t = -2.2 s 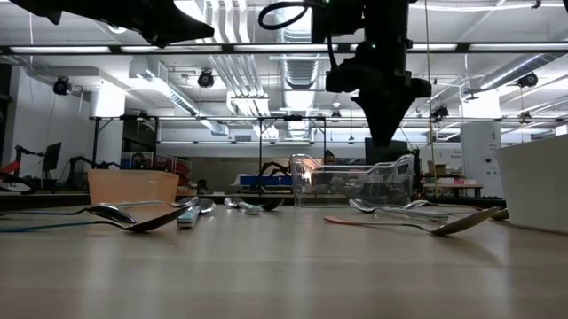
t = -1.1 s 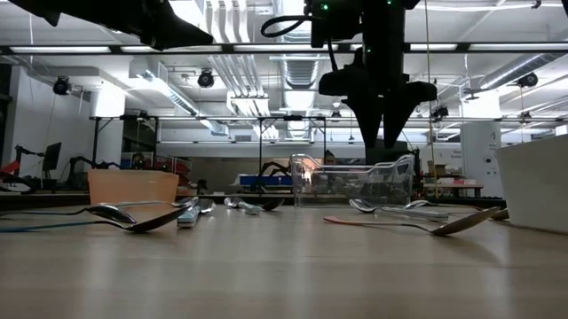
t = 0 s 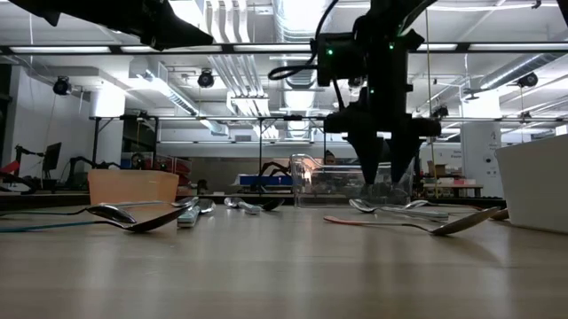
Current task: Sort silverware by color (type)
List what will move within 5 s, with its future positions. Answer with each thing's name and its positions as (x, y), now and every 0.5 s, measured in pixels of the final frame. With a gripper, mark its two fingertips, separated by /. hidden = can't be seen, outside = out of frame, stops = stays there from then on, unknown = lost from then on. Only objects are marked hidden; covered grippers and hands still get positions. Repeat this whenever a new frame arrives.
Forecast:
silver spoon with pale handle: (399, 211) (399, 211) (399, 211) (389, 210) (375, 194) (340, 143) (306, 116) (298, 116) (327, 135) (342, 138) (344, 143)
robot's left gripper: (212, 42)/(212, 42) (212, 41)/(212, 41) (212, 42)/(212, 42) (212, 42)/(212, 42) (211, 42)/(211, 42) (212, 42)/(212, 42) (212, 42)/(212, 42) (212, 40)/(212, 40) (217, 41)/(217, 41) (216, 57)/(216, 57) (216, 56)/(216, 56)
robot's right gripper: (372, 186)/(395, 184) (384, 216)/(405, 210) (383, 220)/(398, 217) (385, 220)/(386, 220) (371, 196)/(372, 196) (326, 144)/(326, 144) (300, 112)/(301, 113) (293, 117)/(293, 117) (327, 137)/(327, 137) (343, 139)/(343, 139) (344, 140)/(344, 140)

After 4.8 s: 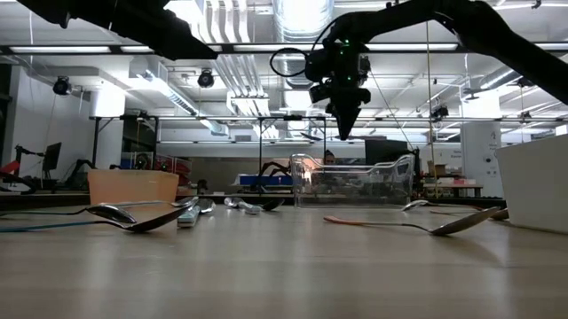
silver spoon with pale handle: (344, 138) (343, 151) (343, 164) (343, 177) (343, 187) (343, 193) (343, 196) (343, 198) stops
robot's right gripper: (344, 139)/(344, 139) (343, 152)/(343, 153) (340, 168)/(340, 168) (343, 181)/(343, 181) (344, 190)/(344, 190) (344, 196)/(344, 196) (342, 197)/(341, 197) (343, 200)/(343, 199) (343, 204)/(343, 204) (344, 204)/(343, 203) (340, 189)/(340, 188)

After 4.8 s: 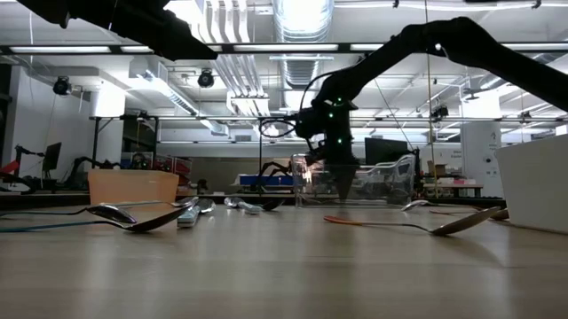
spoon with teal handle: (67, 214) (67, 214) (67, 214) (67, 214) (67, 214) (67, 214) (67, 214) (67, 214) (74, 204) (110, 156) (153, 96)
robot's left gripper: (216, 57)/(216, 57) (216, 57)/(216, 57) (213, 71)/(213, 71) (221, 75)/(221, 75) (197, 112)/(197, 112) (147, 155)/(147, 155) (116, 167)/(115, 167) (95, 195)/(71, 200) (79, 217)/(63, 223) (76, 211)/(76, 211) (183, 70)/(183, 70)
robot's right gripper: (343, 199)/(342, 198) (334, 168)/(335, 167) (337, 131)/(338, 131) (343, 112)/(343, 112) (345, 98)/(345, 98) (351, 101)/(351, 102) (349, 89)/(349, 89) (354, 99)/(354, 99) (351, 96)/(351, 96) (351, 96)/(351, 96) (333, 75)/(333, 75)

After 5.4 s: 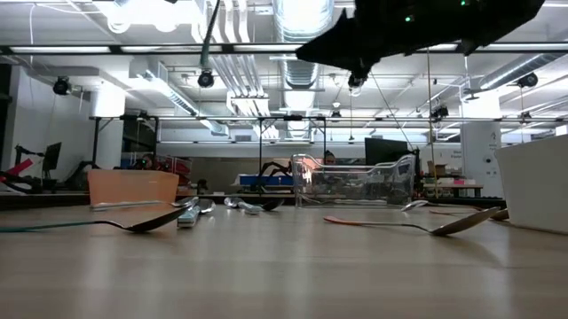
spoon with teal handle: (216, 11) (232, 5) (249, 19) (257, 34) (272, 28) (281, 23) (278, 21) (281, 25) (300, 42) (319, 58) (341, 67)
robot's left gripper: outside outside outside (266, 13)/(266, 13) (284, 8)/(284, 8) outside outside (289, 3)/(289, 2) (286, 8)/(286, 7) (266, 2)/(265, 0) outside
robot's right gripper: (294, 54)/(295, 54) (278, 12)/(279, 12) outside outside outside outside outside outside outside (296, 42)/(296, 42) (311, 58)/(311, 58)

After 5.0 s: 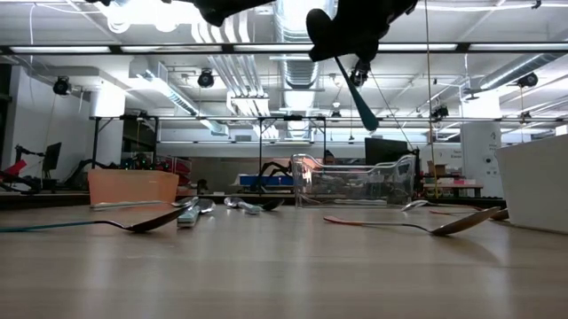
spoon with teal handle: (341, 67) (343, 79) (343, 79) (343, 80) (340, 82) (330, 85) (317, 89) (304, 92) (308, 89) (311, 86) (315, 84)
robot's left gripper: outside (302, 18)/(304, 10) (315, 30)/(318, 23) (326, 37)/(326, 37) (322, 40)/(322, 40) (308, 52)/(308, 52) (291, 47)/(291, 47) (287, 56)/(287, 56) (290, 55)/(290, 55) (291, 54)/(292, 53) (283, 51)/(289, 48)
robot's right gripper: (311, 58)/(311, 58) (311, 69)/(311, 69) (312, 70)/(312, 70) (313, 71)/(313, 72) (312, 71)/(313, 74) (315, 53)/(319, 62) (319, 78)/(326, 78) (292, 78)/(300, 76) (294, 82)/(296, 81) (297, 79)/(297, 79) (303, 79)/(303, 79)

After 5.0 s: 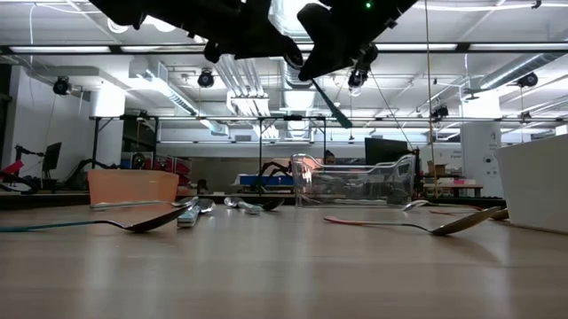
spoon with teal handle: (315, 84) (350, 86) (426, 80) (503, 75) (554, 127) hidden hidden hidden hidden hidden hidden
robot's left gripper: (283, 51)/(289, 48) (256, 47)/(260, 48) (229, 68)/(233, 72) (228, 70)/(232, 74) stops
robot's right gripper: (303, 79)/(303, 79) (333, 87)/(333, 87) (411, 76)/(411, 76) (502, 75)/(502, 75) (565, 125)/(566, 125) outside outside outside outside outside outside

